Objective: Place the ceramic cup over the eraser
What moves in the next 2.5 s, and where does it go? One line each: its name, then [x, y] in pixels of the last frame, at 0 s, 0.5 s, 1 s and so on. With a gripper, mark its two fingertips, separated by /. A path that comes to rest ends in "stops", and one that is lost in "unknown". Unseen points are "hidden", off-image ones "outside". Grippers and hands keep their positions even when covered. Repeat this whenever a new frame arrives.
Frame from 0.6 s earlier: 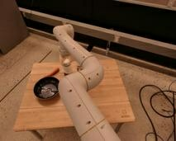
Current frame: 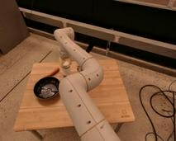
robot's right gripper: [66, 66]/[67, 66] [66, 66]/[67, 66] [66, 66]/[67, 66] [63, 69]/[69, 66] [62, 70]/[70, 65] [62, 70]/[70, 65]

